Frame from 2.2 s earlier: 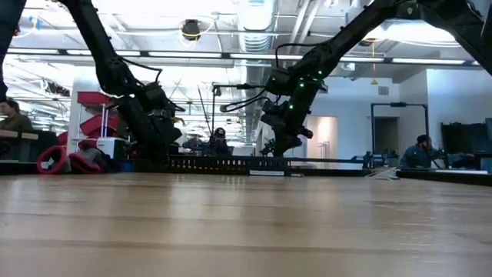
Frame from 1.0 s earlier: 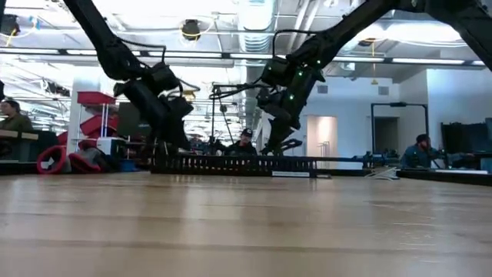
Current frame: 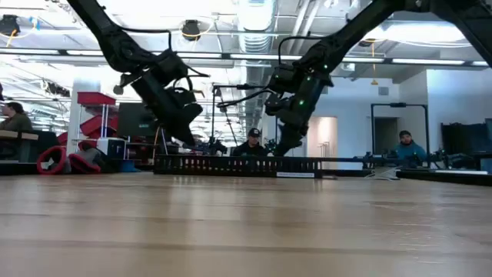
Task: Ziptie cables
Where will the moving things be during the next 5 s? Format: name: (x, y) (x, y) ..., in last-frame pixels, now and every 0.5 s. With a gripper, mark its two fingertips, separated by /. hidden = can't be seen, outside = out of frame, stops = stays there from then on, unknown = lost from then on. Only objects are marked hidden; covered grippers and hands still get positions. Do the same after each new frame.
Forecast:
black slotted cable duct: (238, 166) (237, 166) (235, 166) (235, 166) (236, 166) (238, 166) (240, 166) (242, 166) (244, 166) (245, 166) (251, 166)
black zip tie: (230, 125) (229, 125) (228, 126) (227, 126) (228, 126) (231, 124) (233, 123) (235, 123) (237, 123) (239, 123) (244, 123)
left gripper: (190, 145)/(195, 145) (160, 157)/(166, 157) (143, 159)/(148, 159) (142, 169)/(147, 168) (144, 174)/(149, 174) (148, 174)/(154, 173) (153, 173)/(158, 172) (155, 173)/(160, 172) (157, 173)/(162, 172) (160, 173)/(165, 172) (167, 173)/(171, 171)
right gripper: (272, 157)/(278, 158) (272, 157)/(278, 158) (272, 157)/(278, 158) (272, 157)/(278, 158) (274, 157)/(280, 158) (278, 157)/(283, 158) (281, 157)/(287, 158) (270, 146)/(275, 147) (255, 132)/(259, 135) (242, 124)/(246, 127) (242, 127)/(246, 130)

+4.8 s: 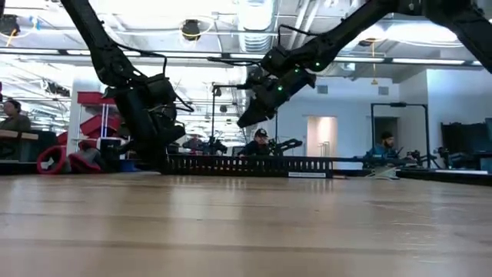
black slotted cable duct: (247, 166) (258, 166) (271, 167) (271, 167) (272, 167) (272, 167) (273, 167) (272, 167) (270, 167) (267, 167) (263, 167)
black zip tie: (240, 123) (250, 123) (252, 127) (252, 128) (253, 130) (257, 133) (261, 136) (261, 137) (261, 141) (261, 145) (258, 142)
left gripper: (162, 173)/(167, 172) (173, 172)/(178, 170) (181, 148)/(189, 147) (207, 151)/(218, 148) (227, 153)/(239, 150) (237, 156)/(247, 153) (246, 158)/(254, 156) (231, 164)/(240, 162) (224, 165)/(233, 163) (221, 165)/(230, 163) (215, 165)/(224, 164)
right gripper: (237, 124)/(241, 128) (251, 132)/(254, 135) (255, 142)/(260, 144) (258, 147)/(262, 149) (260, 151)/(265, 153) (264, 154)/(269, 156) (267, 156)/(272, 158) (268, 158)/(274, 159) stops

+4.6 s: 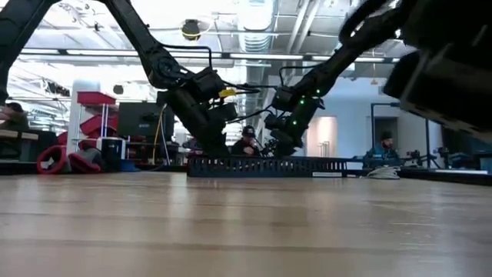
black slotted cable duct: (267, 167) (262, 167) (258, 167) (256, 167) (256, 167) (254, 167) (246, 167) stops
black zip tie: (261, 146) (258, 140) (254, 135) (250, 130) (247, 128) (244, 131) (236, 131) (233, 124) (235, 119) (236, 119) (229, 122)
left gripper: (220, 165)/(229, 163) (214, 165)/(223, 164) (208, 166)/(217, 164) (206, 166)/(214, 165) (205, 166)/(214, 165) (204, 166)/(212, 165) (203, 162)/(211, 160) (179, 156)/(186, 154) (158, 159)/(165, 158) (157, 174)/(163, 172) (156, 173)/(163, 172)
right gripper: (273, 160)/(279, 162) (269, 159)/(275, 161) (266, 158)/(271, 160) (263, 155)/(268, 157) (269, 158)/(275, 159) (273, 158)/(279, 158) (266, 156)/(271, 157) (261, 156)/(266, 157) (261, 156)/(266, 158) (261, 155)/(267, 158) (265, 156)/(271, 158)

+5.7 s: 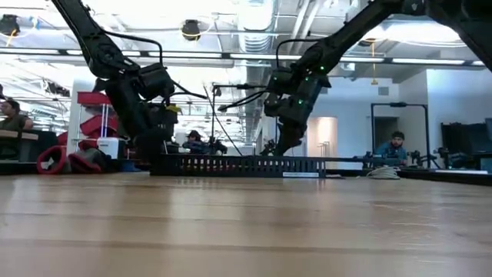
black zip tie: (220, 125) (217, 128) (216, 130) (218, 135) (220, 139) (220, 139) (222, 146) (221, 154) (220, 152) (215, 144) (210, 136)
left gripper: (156, 172)/(164, 171) (160, 172)/(168, 170) (166, 168)/(174, 167) (182, 156)/(188, 154) (196, 141)/(201, 139) (204, 116)/(208, 115) (203, 141)/(207, 138) (197, 154)/(203, 152) (194, 153)/(200, 151) (189, 144)/(195, 142) (185, 135)/(189, 133)
right gripper: (272, 157)/(278, 158) (272, 158)/(278, 159) (270, 158)/(277, 159) (265, 157)/(272, 158) (261, 155)/(268, 158) stops

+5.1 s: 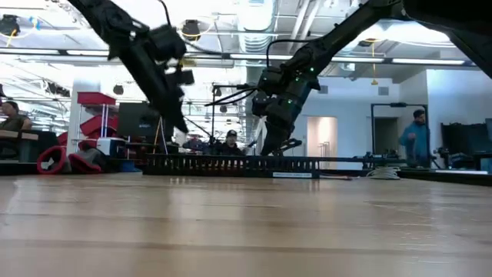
black slotted cable duct: (231, 166) (232, 166) (235, 166) (240, 166) (242, 166) (241, 166) (234, 166) (228, 166) (228, 166) (222, 166) (214, 165)
left gripper: (184, 133)/(188, 132) (143, 147)/(149, 146) (140, 166)/(146, 165) (148, 174)/(153, 172) (151, 174)/(157, 172) (151, 173)/(157, 172) (154, 145)/(164, 143) (194, 145)/(205, 142) (222, 165)/(231, 162) (221, 169)/(230, 166) (217, 167)/(226, 164)
right gripper: (260, 155)/(265, 157) (260, 155)/(266, 157) (261, 155)/(267, 157) (263, 150)/(268, 151) (275, 153)/(280, 153) (280, 156)/(285, 157) (270, 157)/(275, 158) (263, 158)/(269, 159) (262, 157)/(269, 159) stops

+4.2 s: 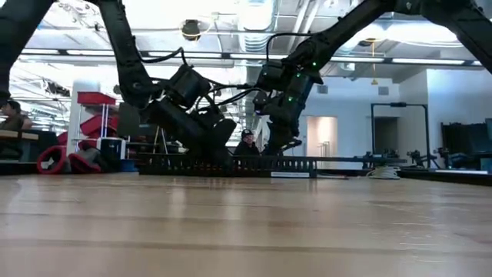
black slotted cable duct: (228, 166) (219, 165) (212, 165) (210, 165) (209, 165) (208, 165) (210, 165) (213, 165) (217, 165) (223, 165) (228, 165)
black zip tie: (208, 135) (203, 136) (200, 137) (199, 137) (197, 136) (196, 135) (195, 132) (194, 130) (196, 129) (201, 129) (207, 129)
left gripper: (224, 170)/(232, 168) (219, 168)/(228, 166) (217, 166)/(226, 163) (221, 163)/(230, 160) (225, 160)/(234, 157) (202, 151)/(211, 149) (142, 152)/(150, 150) (112, 170)/(121, 170) (117, 172)/(131, 172) (123, 172)/(138, 173) (127, 172)/(143, 173)

